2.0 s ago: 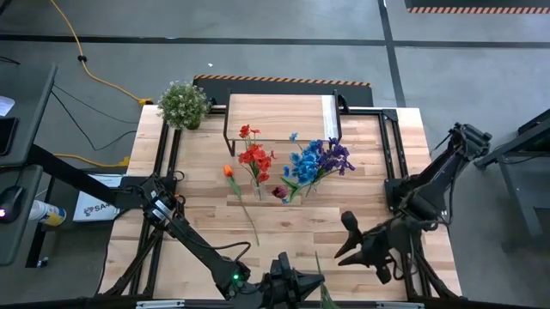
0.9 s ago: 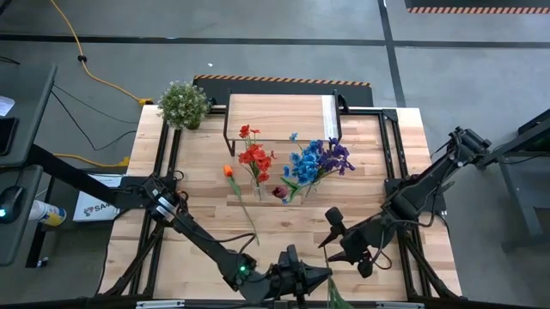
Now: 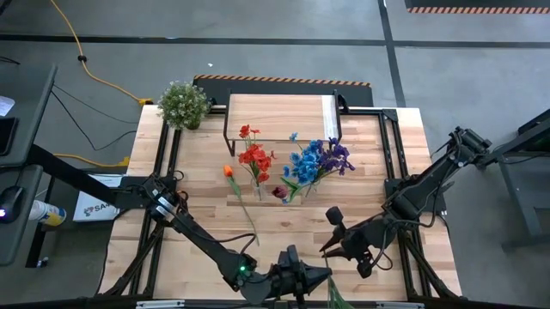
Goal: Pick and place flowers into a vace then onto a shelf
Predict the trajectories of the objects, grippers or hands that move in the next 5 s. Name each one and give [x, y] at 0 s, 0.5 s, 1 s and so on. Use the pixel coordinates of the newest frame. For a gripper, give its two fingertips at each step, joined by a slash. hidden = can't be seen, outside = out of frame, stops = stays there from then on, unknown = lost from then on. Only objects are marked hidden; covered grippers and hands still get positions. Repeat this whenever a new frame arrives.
red flower bunch: [334, 293] [333, 293] [325, 294] [316, 294] [315, 289] [317, 286] [325, 285] [333, 277] [323, 265] [297, 259] [286, 255]
robot's left gripper: [332, 273]/[332, 271] [331, 272]/[331, 269] [327, 281]/[327, 277] [319, 290]/[318, 287] [325, 274]/[326, 273] [336, 270]/[337, 270] [328, 275]/[329, 278] [315, 262]/[317, 268] [310, 257]/[313, 265] [310, 262]/[313, 270] [311, 263]/[314, 271]
robot's right gripper: [322, 255]/[320, 252] [321, 254]/[321, 254] [324, 254]/[324, 254] [324, 255]/[324, 255] [327, 265]/[327, 265] [332, 267]/[332, 267] [343, 272]/[343, 272] [351, 281]/[351, 281] [337, 280]/[337, 280] [326, 276]/[326, 276] [320, 274]/[320, 274]

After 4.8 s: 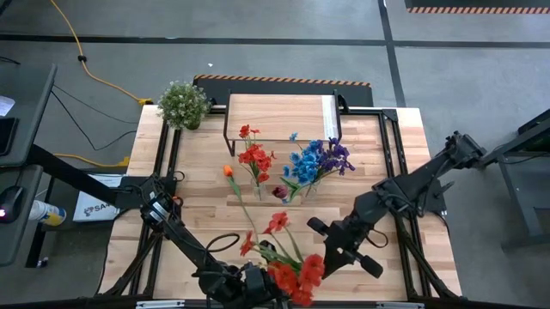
red flower bunch: [288, 260] [283, 249] [279, 248] [279, 245] [278, 230] [281, 216] [283, 211] [277, 206] [276, 198] [277, 202] [277, 213]
robot's left gripper: [311, 262]/[313, 271] [308, 271]/[311, 280] [310, 265]/[313, 274] [308, 257]/[312, 265] [312, 253]/[316, 260] [313, 245]/[315, 248] [313, 245]/[315, 248] [305, 240]/[307, 243] [286, 231]/[288, 234] [284, 234]/[286, 236] [285, 249]/[287, 251]
robot's right gripper: [322, 277]/[322, 277] [319, 271]/[319, 271] [315, 267]/[315, 267] [315, 267]/[315, 267] [315, 266]/[315, 266] [314, 266]/[314, 266] [314, 266]/[314, 266] [313, 264]/[311, 262] [316, 264]/[314, 262] [316, 264]/[314, 262] [327, 253]/[324, 251]

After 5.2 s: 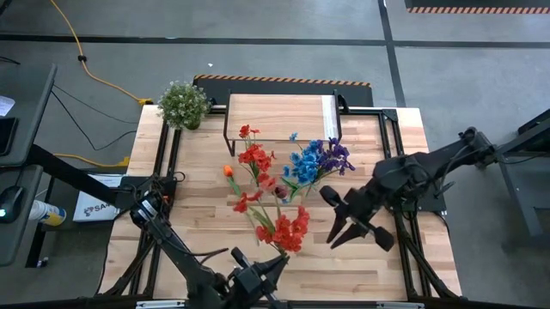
red flower bunch: [276, 218] [278, 219] [283, 185] [256, 140] [221, 109] [202, 113] [201, 122] [200, 130] [202, 136] [213, 141] [224, 143]
robot's left gripper: [287, 253]/[289, 256] [283, 250]/[286, 252] [274, 212]/[276, 214] [254, 168]/[257, 171] [218, 139]/[220, 142] [216, 151]/[218, 153] [218, 161]/[220, 162] [221, 168]/[223, 169] [232, 170]/[233, 170] [244, 173]/[245, 173] [251, 174]/[253, 175]
robot's right gripper: [332, 248]/[328, 245] [365, 232]/[361, 229] [393, 218]/[389, 215] [403, 210]/[399, 207] [378, 171]/[376, 167] [371, 144]/[371, 140] [360, 145]/[360, 141] stops

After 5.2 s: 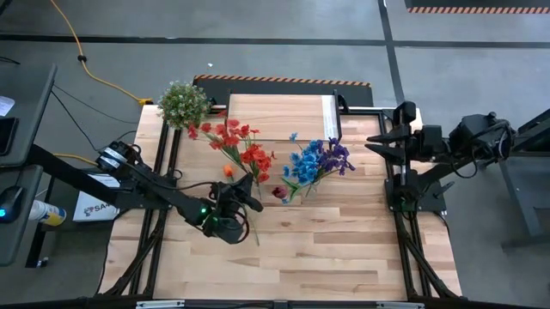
red flower bunch: [226, 143] [229, 145] [234, 147] [240, 150] [243, 152] [243, 152] [247, 154] [245, 165] [245, 170] [247, 171] [249, 173]
robot's left gripper: [251, 173]/[253, 173] [251, 173]/[252, 173] [252, 171]/[254, 171] [254, 174]/[256, 174] [254, 174]/[255, 174] [253, 173]/[256, 175] [254, 175]/[258, 176] [252, 178]/[259, 182] [253, 181]/[261, 185] [251, 189]/[259, 195] [252, 211]/[256, 217]
robot's right gripper: [365, 144]/[366, 140] [365, 145]/[365, 141] [363, 150]/[363, 146] [361, 159]/[360, 154] [357, 165]/[357, 161] stops

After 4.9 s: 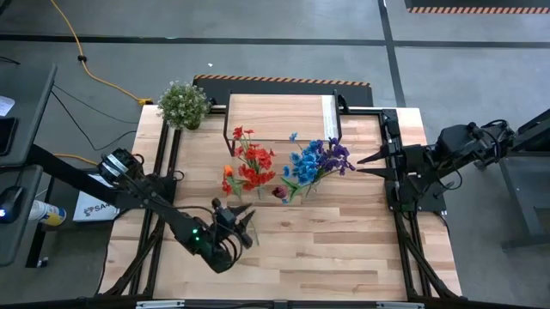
robot's left gripper: [251, 204]/[257, 210] [245, 232]/[247, 233] [247, 224]/[250, 224] [247, 223]/[250, 223] [248, 219]/[250, 218] [248, 217]/[251, 216] [234, 221]/[238, 221] [237, 218]/[241, 217] [243, 214]/[248, 213] [249, 213]/[254, 213] [250, 217]/[254, 217]
robot's right gripper: [357, 169]/[356, 164] [358, 168]/[357, 162] [360, 168]/[359, 162] [360, 168]/[359, 162] [360, 168]/[359, 162] [360, 167]/[359, 162] [360, 167]/[359, 161] [362, 164]/[361, 158] [376, 152]/[376, 145] stops

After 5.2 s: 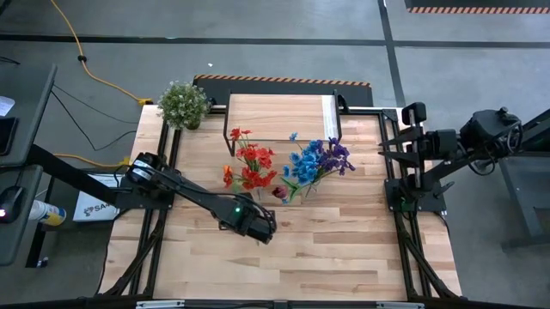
orange tulip: [240, 199] [240, 199] [240, 199] [240, 199] [240, 200] [241, 202] [229, 218] [211, 235] [205, 243] [221, 225] [219, 225]
robot's left gripper: [250, 220]/[255, 219] [246, 220]/[253, 219] [243, 222]/[256, 220] [246, 223]/[257, 221] [247, 224]/[250, 224] [244, 229]/[246, 229] [233, 245]/[234, 244] [210, 267]/[212, 266] [201, 277]/[203, 277] [216, 261]/[218, 261] [216, 260]/[217, 260]

